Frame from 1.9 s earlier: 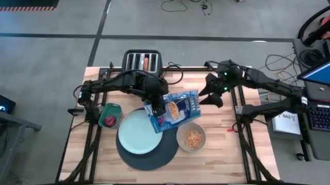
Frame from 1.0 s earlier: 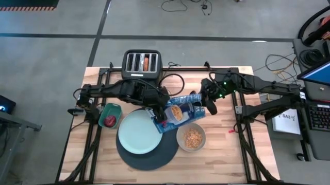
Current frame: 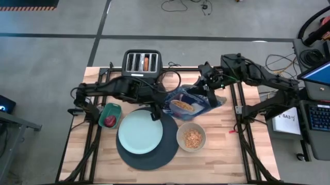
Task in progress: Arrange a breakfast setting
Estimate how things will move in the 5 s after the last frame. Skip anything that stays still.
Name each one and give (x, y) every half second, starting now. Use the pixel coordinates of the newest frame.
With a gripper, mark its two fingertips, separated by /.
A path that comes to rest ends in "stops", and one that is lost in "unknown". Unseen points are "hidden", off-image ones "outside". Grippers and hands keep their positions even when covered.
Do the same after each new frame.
blue cereal bag: (193, 103) (196, 82) (198, 66) (196, 71) (196, 71) (197, 69) stops
black spoon: hidden hidden (181, 101) (175, 96) stops
robot's left gripper: (162, 96)/(164, 104) (149, 83)/(151, 92) (127, 68)/(132, 77) (123, 66)/(128, 74) (127, 72)/(131, 80) (126, 72)/(131, 80) (130, 72)/(135, 80) (131, 74)/(136, 81) (130, 87)/(134, 94) (125, 92)/(129, 99) (125, 92)/(129, 99)
robot's right gripper: (190, 91)/(190, 91) (195, 62)/(195, 62) (192, 56)/(192, 56) (189, 60)/(189, 60) (190, 58)/(192, 55) (192, 56)/(195, 52) (191, 60)/(192, 55) (183, 78)/(183, 73) (175, 97)/(173, 91) (178, 101)/(176, 95) (175, 102)/(174, 96)

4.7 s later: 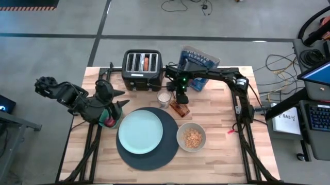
amber glass: (180, 107) (182, 107) (184, 108) (185, 106) (185, 99) (185, 92) (189, 91) (199, 97) (199, 98) stops
black spoon: (173, 95) (175, 95) (176, 95) (177, 94) (175, 92) (174, 89) stops
robot's left gripper: (125, 93)/(129, 100) (124, 91)/(128, 98) (123, 89)/(127, 96) (123, 87)/(127, 94) (123, 87)/(127, 94) (123, 87)/(127, 93) (122, 83)/(127, 89) (120, 76)/(126, 81) (121, 72)/(127, 78) (123, 72)/(130, 78) (122, 68)/(129, 74)
robot's right gripper: (176, 100)/(175, 95) (175, 103)/(174, 98) (177, 107)/(176, 102) (177, 106)/(177, 105) (174, 100)/(174, 100) (172, 96)/(172, 95) (181, 94)/(181, 94) (191, 99)/(192, 99) (191, 101)/(191, 100) (190, 103)/(193, 99) (188, 94)/(192, 91)

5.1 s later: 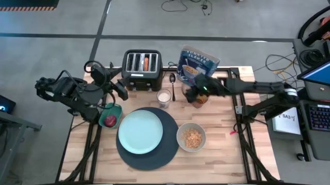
black spoon: (173, 87) (173, 87) (173, 87) (173, 87) (173, 87) (173, 87) (174, 87) (173, 88) (178, 76) (195, 79) (196, 84)
robot's left gripper: (123, 67)/(130, 73) (114, 60)/(121, 66) (92, 52)/(99, 56) (84, 49)/(91, 54) (83, 49)/(89, 53) (80, 48)/(87, 51) stops
robot's right gripper: (186, 90)/(190, 87) (172, 83)/(177, 82) (169, 84)/(173, 83) (173, 83)/(177, 82) (172, 85)/(176, 85) (169, 86)/(174, 86) (173, 86)/(173, 86) (171, 86)/(171, 86) (176, 72)/(176, 72) (193, 81)/(193, 81) (199, 86)/(199, 86)

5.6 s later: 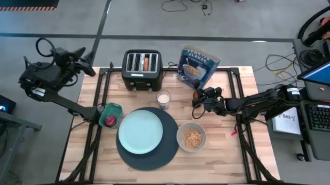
bagel half: (146, 65) (146, 65) (146, 65) (146, 65) (146, 65) (146, 65) (146, 65) (146, 64) (142, 62) (139, 97) (136, 118)
robot's left gripper: (87, 48)/(95, 51) (91, 49)/(98, 52) (122, 61)/(128, 63) (142, 68)/(146, 69) (143, 55)/(150, 57) (144, 60)/(149, 62) (146, 61)/(150, 62) (147, 61)/(148, 61) (142, 56)/(142, 56) (136, 94)/(136, 94) (135, 115)/(135, 115)
robot's right gripper: (196, 90)/(198, 89) (193, 92)/(196, 90) (198, 75)/(200, 73) (199, 66)/(201, 65) (196, 70)/(198, 69) (196, 71)/(198, 69) (196, 70)/(198, 69) (196, 71)/(198, 69) (196, 70)/(198, 69) (197, 69)/(199, 67) (195, 68)/(197, 65)

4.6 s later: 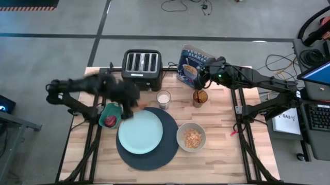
bagel half: (138, 106) (135, 121) (138, 124) (141, 127) stops
dark red fruit: (110, 121) (110, 121) (110, 121) (110, 121) (110, 121) (110, 121) (110, 121) (109, 121) (110, 121) (111, 120) (118, 118)
robot's left gripper: (138, 104)/(138, 104) (135, 115)/(135, 115) (138, 119)/(139, 121) (130, 115)/(133, 118) (113, 121)/(117, 124) (111, 114)/(119, 119) (111, 114)/(118, 119) (110, 115)/(117, 119) (109, 116)/(115, 120) (113, 115)/(117, 117) (112, 111)/(117, 114)

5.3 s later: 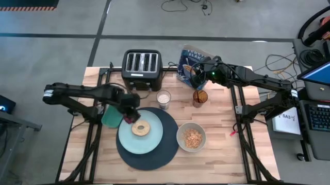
dark red fruit: (129, 118) (136, 134) (141, 139) (145, 144) stops
robot's left gripper: (131, 111)/(134, 115) (132, 134)/(133, 139) (134, 135)/(134, 141) (134, 134)/(134, 141) (135, 121)/(137, 127) (135, 89)/(137, 93) (135, 81)/(138, 85) stops
robot's right gripper: (193, 68)/(196, 66) (193, 68)/(196, 66) (193, 69)/(196, 66) (193, 69)/(196, 67) (190, 74)/(192, 71) (198, 83)/(201, 82) (199, 87)/(200, 82) (195, 84)/(196, 80) (193, 85)/(193, 83) (194, 83)/(194, 82) (195, 80)/(195, 80)

